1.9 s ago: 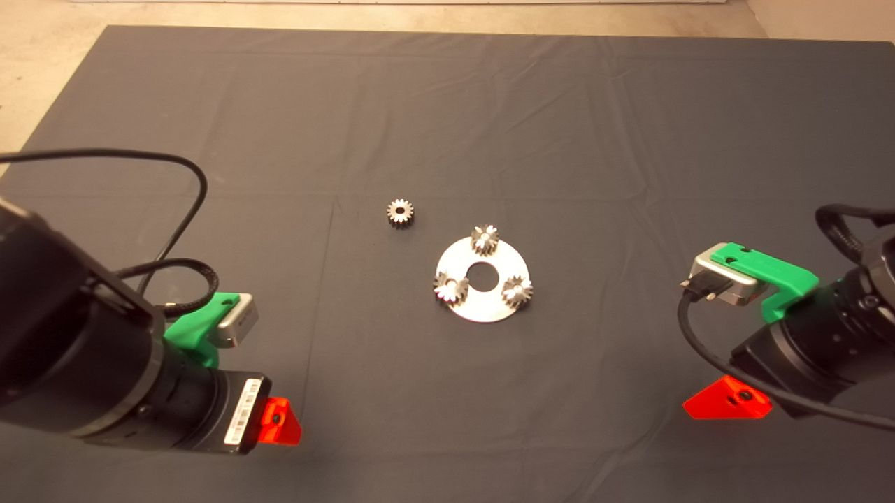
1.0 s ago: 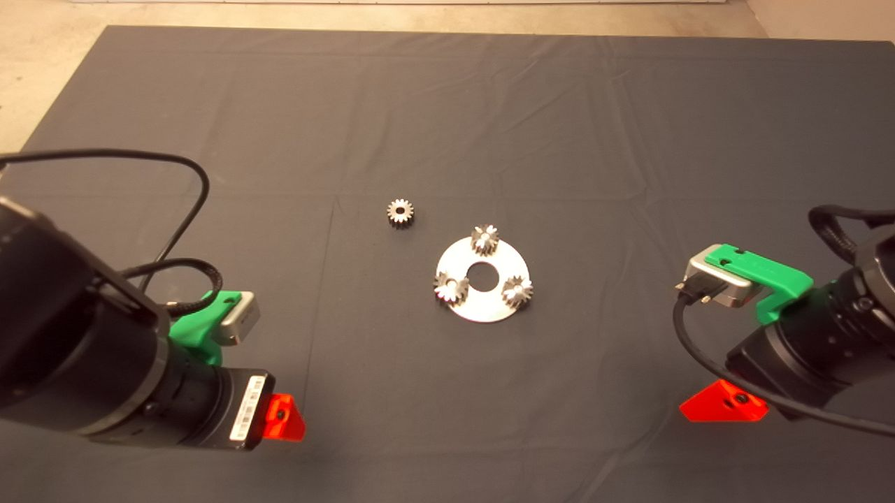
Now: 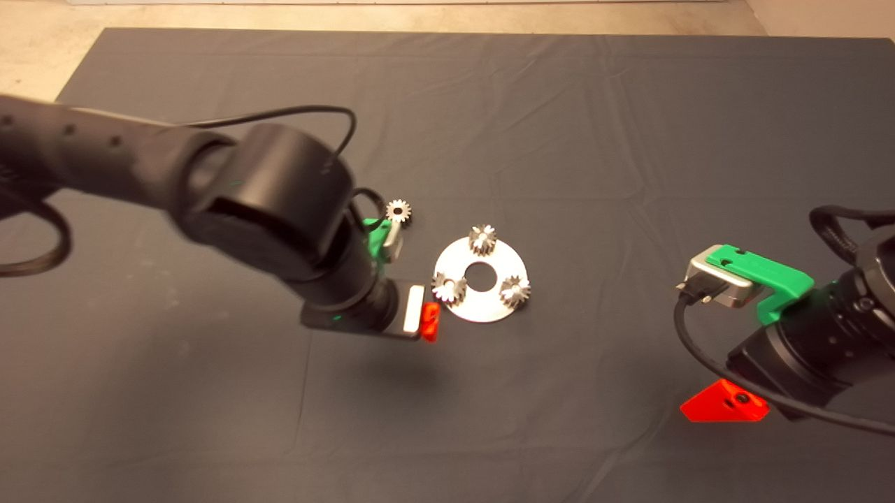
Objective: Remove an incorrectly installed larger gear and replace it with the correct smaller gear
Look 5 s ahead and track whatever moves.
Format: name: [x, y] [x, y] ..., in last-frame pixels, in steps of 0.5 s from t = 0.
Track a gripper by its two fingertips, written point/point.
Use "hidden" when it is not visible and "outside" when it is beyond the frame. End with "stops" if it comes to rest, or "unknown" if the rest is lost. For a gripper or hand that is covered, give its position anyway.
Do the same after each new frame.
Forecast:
robot's left gripper: [337, 336]/[416, 342] [409, 305]/[480, 310] [418, 292]/[487, 297] [422, 306]/[487, 311] [421, 292]/[483, 298] [420, 287]/[479, 294] [425, 287]/[478, 293] [437, 288]/[483, 291] [438, 288]/[480, 291] [439, 292]/[476, 295] [441, 291]/[471, 294]

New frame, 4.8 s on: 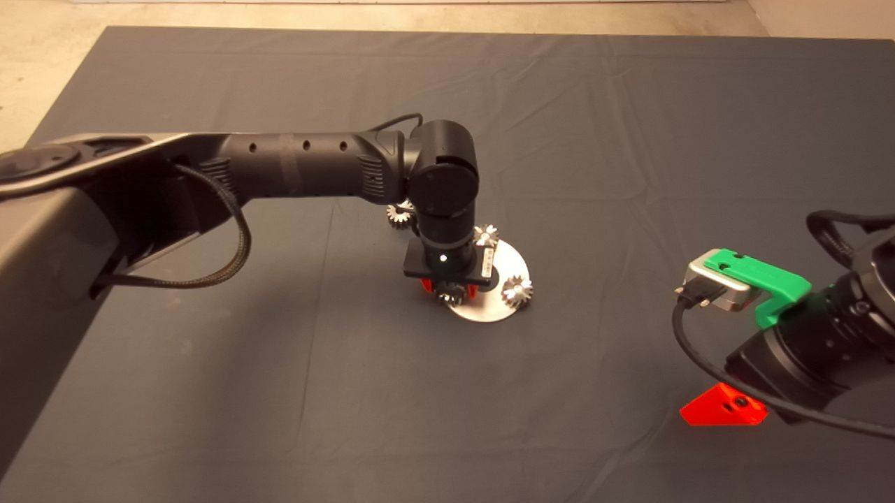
larger metal gear: [450, 289] [450, 289] [450, 289] [450, 289] [447, 285] [442, 276] [411, 289] [378, 303] [364, 309] stops
robot's left gripper: [440, 291]/[471, 294] [441, 291]/[470, 294] [442, 292]/[469, 294] [440, 292]/[467, 294] [439, 276]/[467, 279] [436, 277]/[464, 280] [384, 279]/[412, 281] [370, 306]/[397, 306] [359, 312]/[387, 312] stops

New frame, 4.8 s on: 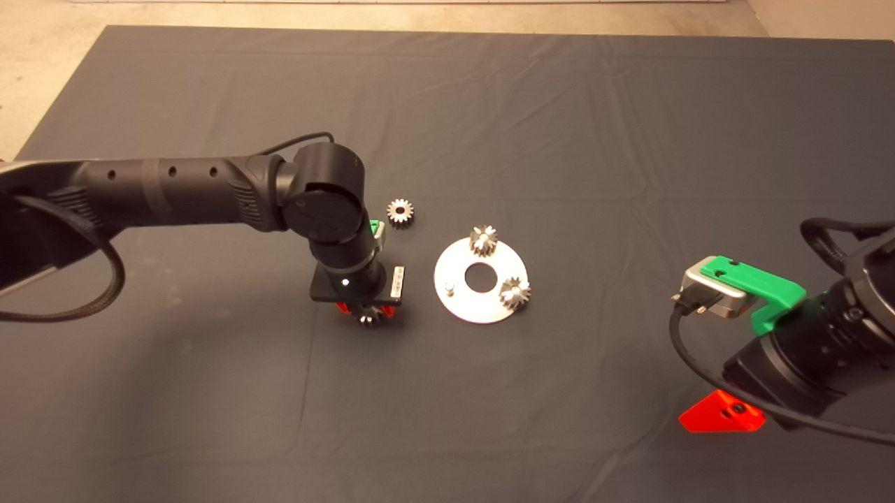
robot's left gripper: [358, 311]/[386, 312] [352, 312]/[385, 313] [345, 302]/[385, 302] [350, 256]/[395, 257] [368, 240]/[417, 244] [384, 236]/[436, 238] [370, 223]/[426, 223] [388, 211]/[442, 212] [381, 209]/[433, 209] stops

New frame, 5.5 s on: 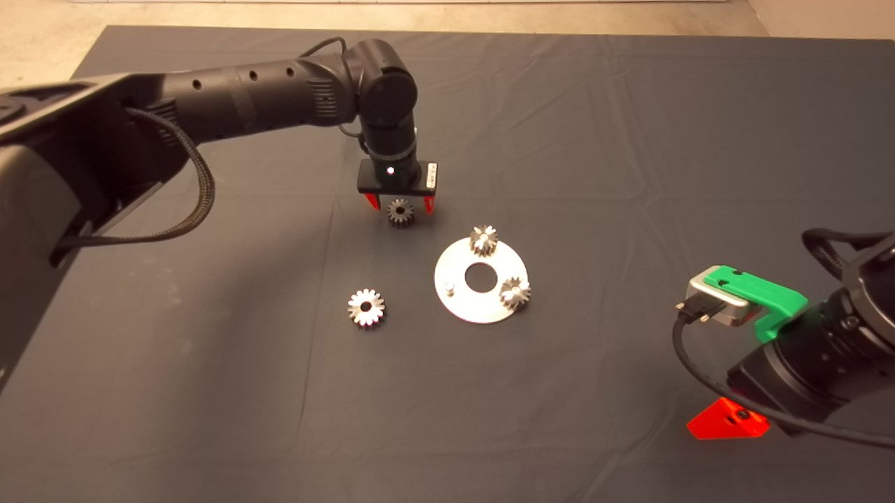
smaller metal gear: [400, 214] [400, 214] [400, 214] [400, 214] [401, 214] [400, 217] [396, 233] [391, 249] [397, 262] [435, 265] [437, 263]
robot's left gripper: [387, 209]/[428, 209] [385, 215]/[423, 215] [388, 215]/[421, 215] [393, 216]/[419, 216] [396, 217]/[417, 218] [397, 218]/[417, 218] [398, 228]/[417, 230] [385, 237]/[406, 239] [385, 273]/[409, 275] [419, 267]/[443, 270] [426, 262]/[450, 265]

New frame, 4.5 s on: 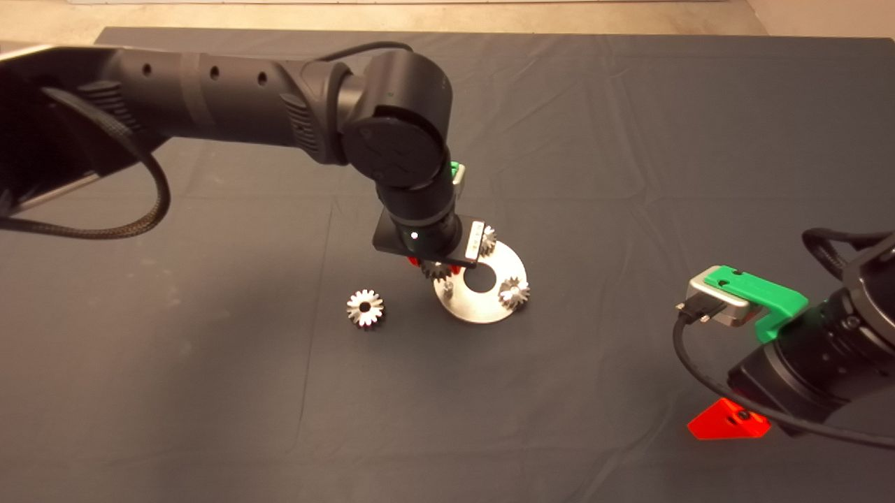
smaller metal gear: [438, 265] [436, 263] [435, 261] [435, 266] [438, 271] [447, 275] [447, 283] stops
robot's left gripper: [422, 266]/[446, 269] [426, 262]/[450, 265] [426, 261]/[450, 264] [427, 264]/[450, 267] [428, 276]/[451, 279] [438, 273]/[461, 276] [439, 282]/[461, 285] stops

